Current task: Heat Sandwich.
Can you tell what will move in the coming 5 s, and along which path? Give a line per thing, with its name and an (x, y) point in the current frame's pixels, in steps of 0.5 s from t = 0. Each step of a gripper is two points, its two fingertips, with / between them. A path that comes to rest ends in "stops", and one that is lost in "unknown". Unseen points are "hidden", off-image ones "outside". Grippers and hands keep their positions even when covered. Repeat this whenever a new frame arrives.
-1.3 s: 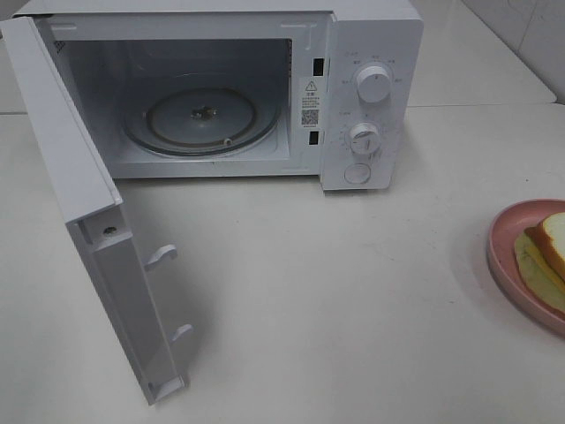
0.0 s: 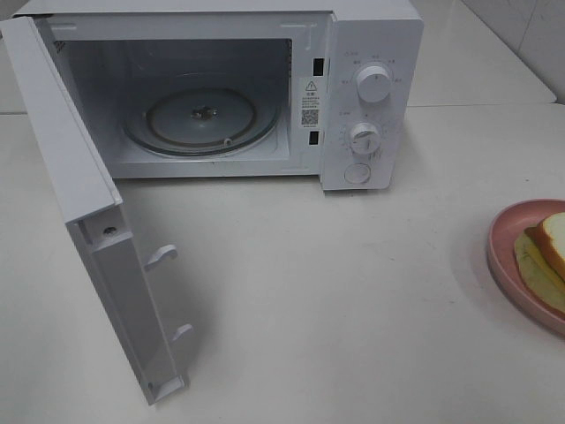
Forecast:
white microwave door: (90, 201) (90, 201) (90, 201) (90, 201) (90, 201) (90, 201) (90, 201) (139, 175) (168, 139) (180, 112) (179, 108)
black robot gripper: outside outside outside outside outside outside (12, 163)/(10, 153) (79, 163)/(78, 154) (163, 151)/(163, 141) (241, 134)/(242, 124) (286, 131)/(287, 121)

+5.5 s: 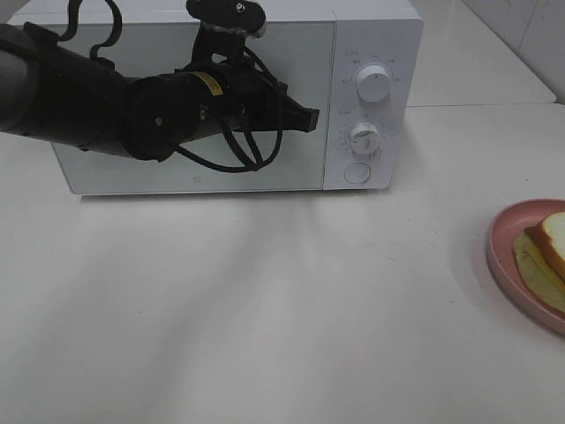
black robot gripper: (315, 124)/(317, 115) (313, 126)/(315, 117) (295, 102)/(297, 93) (245, 135)/(246, 125) (214, 180)/(216, 169) (144, 250)/(150, 237) outside outside outside outside outside

